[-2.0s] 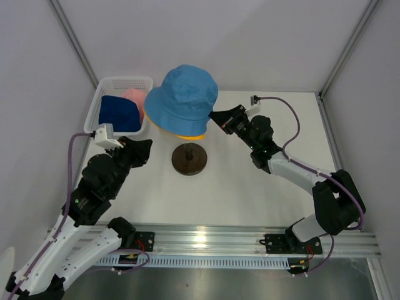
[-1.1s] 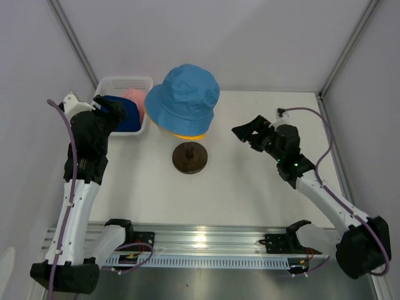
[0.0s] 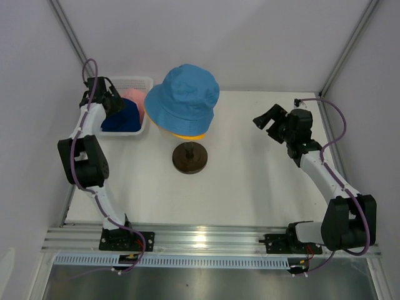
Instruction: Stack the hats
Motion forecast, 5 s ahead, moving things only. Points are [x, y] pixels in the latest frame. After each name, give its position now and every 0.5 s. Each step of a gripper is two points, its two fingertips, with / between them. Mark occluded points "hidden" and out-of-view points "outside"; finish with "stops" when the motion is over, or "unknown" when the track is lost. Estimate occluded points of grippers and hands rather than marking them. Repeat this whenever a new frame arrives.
dark blue bucket hat: [120, 114] [120, 114] [125, 108] [139, 88] [153, 68] [188, 77] [191, 76] [193, 76] [194, 80] [193, 87] [194, 92]
robot's left gripper: [108, 116]/[122, 108] [108, 122]/[120, 115] [113, 112]/[113, 112] [102, 58]/[102, 58] [135, 54]/[135, 54] [191, 60]/[191, 60] [194, 54]/[194, 54] [197, 53]/[197, 53] [195, 56]/[204, 60] [118, 80]/[139, 75] [145, 88]/[155, 80]
robot's right gripper: [255, 120]/[268, 130] [259, 115]/[271, 126] [259, 111]/[269, 122] [258, 86]/[267, 92] [235, 65]/[241, 65] [220, 68]/[227, 69] [221, 78]/[226, 84] [223, 73]/[223, 79] [219, 77]/[219, 77] [225, 91]/[225, 91] [227, 105]/[227, 105]

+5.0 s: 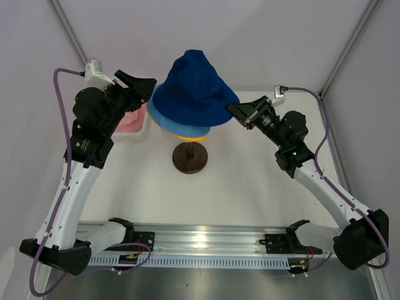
dark blue bucket hat: [194, 92] [194, 92] [194, 92] [193, 93] [189, 99] [182, 96] [183, 94] [185, 89] [188, 87] [188, 87] [185, 89]
light blue bucket hat: [184, 103] [185, 103] [185, 103] [185, 103] [185, 104] [181, 101] [181, 99] [183, 95] stops
yellow bucket hat: [184, 108] [184, 108] [185, 108] [185, 108] [185, 109] [181, 106] [181, 104] [183, 100] stops
mannequin head stand with brown base: [188, 129] [188, 129] [188, 130] [189, 130] [189, 131] [185, 129] [185, 127] [185, 123] stops
robot's left gripper: [143, 87]/[153, 79] [151, 95]/[161, 84] [155, 98]/[162, 89] [158, 92]/[158, 92] [153, 97]/[153, 97] [151, 101]/[151, 101] [152, 99]/[152, 99] [154, 82]/[154, 82] [159, 78]/[159, 78] stops
robot's right gripper: [227, 105]/[227, 105] [226, 105]/[226, 105] [225, 105]/[225, 105] [223, 106]/[223, 106] [219, 113]/[219, 113] [231, 104]/[232, 110] [221, 98]/[222, 106] [223, 94]/[221, 100] [227, 91]/[223, 97] [221, 87]/[221, 87] [214, 94]/[214, 94]

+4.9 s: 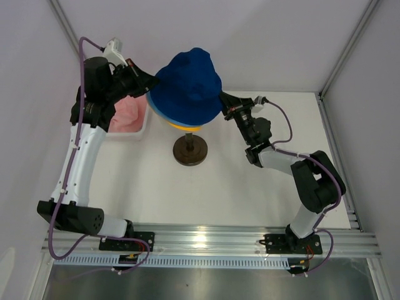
dark blue bucket hat: [186, 88] [183, 93] [179, 97] [178, 95] [176, 95] [163, 94] [162, 92] [163, 91] [164, 91] [163, 91] [158, 91]
light blue bucket hat: [184, 94] [181, 98] [178, 101] [177, 100] [175, 100] [161, 100] [163, 99] [163, 98] [163, 98] [162, 98] [159, 98]
yellow bucket hat: [184, 99] [181, 103] [178, 106] [177, 105] [175, 105] [162, 104] [163, 103] [164, 103] [164, 103] [163, 103] [159, 103]
mannequin head stand with brown base: [188, 121] [185, 124] [182, 127] [181, 127] [180, 127] [168, 127] [170, 126] [171, 126] [171, 126] [170, 126] [167, 126]
robot's left gripper: [158, 79]/[158, 79] [152, 85]/[152, 85] [149, 87]/[149, 87] [146, 87]/[146, 87] [148, 85]/[148, 85] [138, 106]/[138, 106] [131, 115]/[143, 108] [110, 92]/[121, 81] [132, 86]/[133, 85] [133, 95]/[133, 95] [129, 103]/[129, 103]
robot's right gripper: [217, 91]/[217, 91] [210, 100]/[210, 100] [206, 103]/[206, 103] [207, 117]/[208, 121] [224, 98]/[225, 106] [214, 86]/[219, 94] [204, 71]/[214, 75] [192, 71]/[205, 70] [192, 77]/[206, 77] [190, 82]/[204, 82] [185, 93]/[199, 93]

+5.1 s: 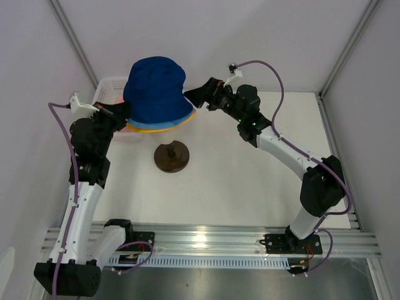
pink bucket hat: [127, 113] [127, 113] [127, 113] [127, 113] [127, 113] [122, 110] [103, 91] [87, 58] [154, 30] [162, 60] [157, 72]
robot's left gripper: [129, 103]/[129, 103] [122, 113]/[129, 108] [91, 100]/[104, 84] [102, 103]/[113, 90] [112, 118]/[123, 111] [117, 117]/[117, 117] [90, 74]/[90, 74] [65, 36]/[65, 36] [134, 6]/[134, 6] [147, 40]/[147, 40] [130, 57]/[130, 57]
robot's right gripper: [185, 93]/[198, 94] [186, 96]/[201, 97] [228, 82]/[244, 85] [230, 101]/[248, 105] [229, 106]/[245, 111] [229, 103]/[245, 109] [232, 99]/[246, 104] [221, 90]/[232, 91] [211, 96]/[223, 94] [221, 96]/[233, 96] [216, 88]/[222, 93]

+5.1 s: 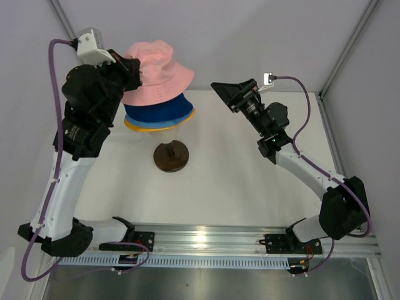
dark blue bucket hat: [156, 91] [156, 91] [156, 91] [156, 91] [156, 91] [156, 91] [157, 92] [160, 94] [162, 96] [160, 98] [157, 95]
pink bucket hat: [156, 74] [160, 72] [160, 76] [158, 76] [157, 76] [158, 77] [157, 79] [160, 83] [162, 85] [160, 87] [156, 85]
robot's left gripper: [137, 59]/[137, 59] [148, 57]/[148, 57] [150, 72]/[151, 72] [128, 76]/[147, 70] [105, 100]/[114, 85] [126, 96]/[128, 82] [126, 95]/[126, 95] [129, 100]/[129, 100] [133, 96]/[133, 96] [132, 105]/[132, 105] [129, 102]/[129, 102]
robot's right gripper: [213, 83]/[217, 89] [206, 73]/[208, 80] [197, 75]/[199, 84] [185, 79]/[185, 79] [185, 82]/[185, 82] [186, 83]/[186, 83] [186, 88]/[186, 88] [189, 99]/[189, 99] [189, 101]/[189, 101] [190, 102]/[190, 102] [188, 99]/[188, 100]

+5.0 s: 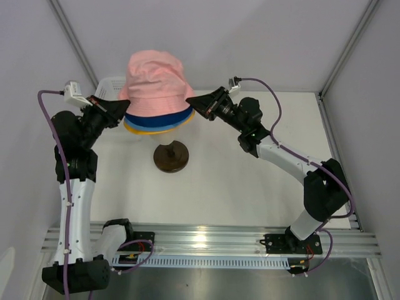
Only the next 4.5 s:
dark blue bucket hat: [157, 94] [157, 87] [158, 82] [158, 80] [160, 77] [160, 76] [160, 77] [160, 79] [155, 85] [154, 91]
pink bucket hat: [156, 85] [158, 78] [161, 73] [163, 70] [164, 67] [164, 65] [164, 67] [162, 70] [158, 76] [155, 82]
light blue bucket hat: [157, 101] [158, 93] [158, 88] [158, 85] [159, 82] [159, 81] [159, 82] [158, 84] [155, 90] [153, 96]
yellow bucket hat: [158, 105] [158, 98] [158, 93] [158, 90] [159, 87] [159, 85] [159, 87] [158, 89] [155, 94] [152, 100]
mannequin head stand with brown base: [165, 128] [165, 122] [166, 117] [166, 114] [166, 111] [167, 109] [167, 110] [166, 111] [163, 117] [161, 122]
robot's left gripper: [129, 101]/[129, 101] [129, 89]/[129, 89] [131, 81]/[131, 81] [134, 75]/[134, 75] [138, 67]/[138, 67] [141, 64]/[141, 64] [141, 64]/[141, 64] [138, 68]/[138, 68] [130, 76]/[130, 76] [120, 87]/[123, 87]
robot's right gripper: [188, 99]/[188, 100] [203, 78]/[205, 86] [209, 76]/[214, 85] [208, 77]/[213, 87] [204, 78]/[205, 89] [200, 72]/[198, 81] [194, 77]/[194, 77] [192, 84]/[192, 84] [187, 90]/[187, 90] [186, 96]/[186, 96]

